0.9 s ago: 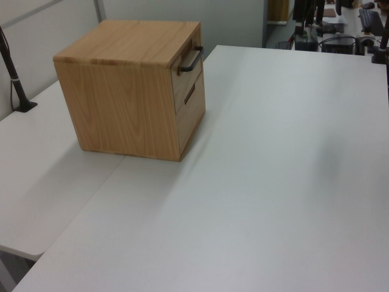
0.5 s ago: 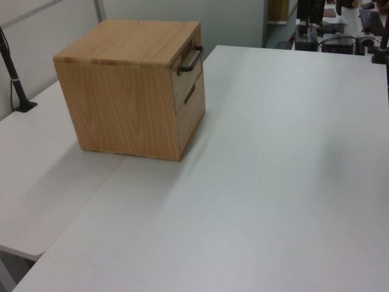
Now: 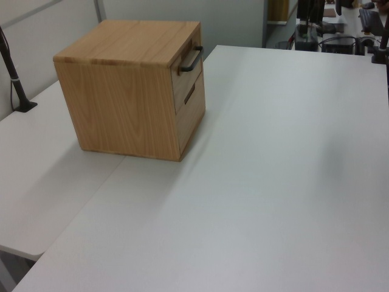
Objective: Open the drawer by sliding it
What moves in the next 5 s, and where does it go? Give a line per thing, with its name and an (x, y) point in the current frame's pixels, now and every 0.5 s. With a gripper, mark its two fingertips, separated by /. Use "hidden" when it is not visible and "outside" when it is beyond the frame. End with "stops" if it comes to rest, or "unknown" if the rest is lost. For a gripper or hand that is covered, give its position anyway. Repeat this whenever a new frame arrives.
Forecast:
wooden drawer with black handle: (150, 69) (150, 69) (150, 69) (150, 69) (150, 69) (150, 69) (150, 69) (168, 70) (198, 72) (220, 73) (223, 74)
gripper: (313, 23)/(304, 33) (296, 31)/(287, 42) (260, 42)/(242, 47) (236, 54)/(211, 43) (213, 63)/(194, 51) (201, 65)/(193, 61) (198, 62)/(195, 60) (216, 63)/(213, 61) (252, 64)/(248, 62) (275, 65)/(270, 64) (299, 50)/(278, 45)

